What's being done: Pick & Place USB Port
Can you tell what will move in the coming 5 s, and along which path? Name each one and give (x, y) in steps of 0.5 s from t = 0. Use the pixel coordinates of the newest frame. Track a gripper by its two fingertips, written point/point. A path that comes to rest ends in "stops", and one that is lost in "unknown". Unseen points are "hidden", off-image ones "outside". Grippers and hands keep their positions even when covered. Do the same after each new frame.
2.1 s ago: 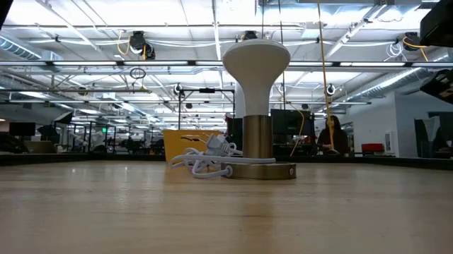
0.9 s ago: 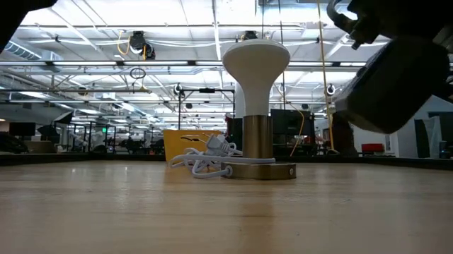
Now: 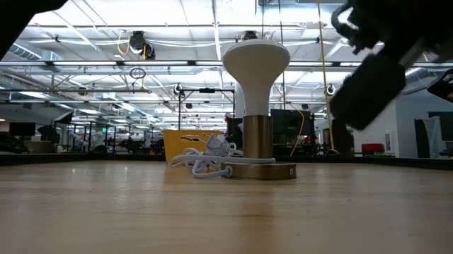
robot's right gripper: outside outside outside outside outside outside (423, 39)/(423, 39) (427, 31)/(427, 31) outside outside outside

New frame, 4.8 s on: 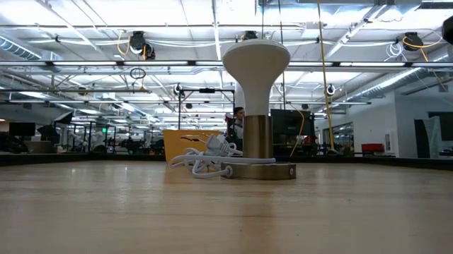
robot's left gripper: outside outside outside outside outside outside outside outside outside (148, 18)/(148, 18) (146, 29)/(146, 29)
robot's right gripper: outside outside outside outside outside outside outside outside (406, 4)/(406, 4) (407, 5)/(407, 5) (393, 48)/(393, 48)

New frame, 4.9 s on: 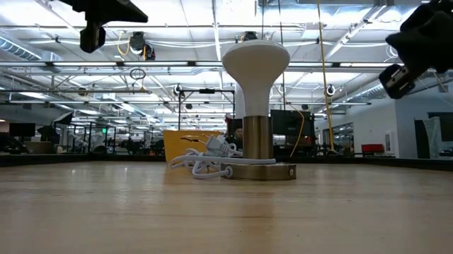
robot's left gripper: (149, 18)/(149, 18) (131, 104)/(131, 104) (123, 124)/(123, 124) (105, 157)/(105, 157) (103, 160)/(103, 160) (108, 156)/(108, 156) (108, 155)/(108, 155) (108, 156)/(108, 156) (122, 131)/(122, 131) (115, 99)/(115, 99) (116, 85)/(116, 85)
robot's right gripper: (395, 42)/(394, 42) (394, 57)/(394, 57) (394, 65)/(394, 65) (397, 104)/(397, 104) (403, 126)/(403, 126) (381, 94)/(381, 94) (379, 81)/(379, 81) (378, 66)/(378, 66) (380, 76)/(380, 76) stops

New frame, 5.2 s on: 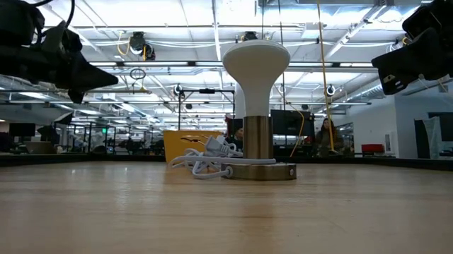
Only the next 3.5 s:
robot's right gripper: (378, 79)/(378, 79) (375, 88)/(375, 88) (370, 89)/(370, 89) (364, 60)/(364, 60) (363, 32)/(363, 32) stops

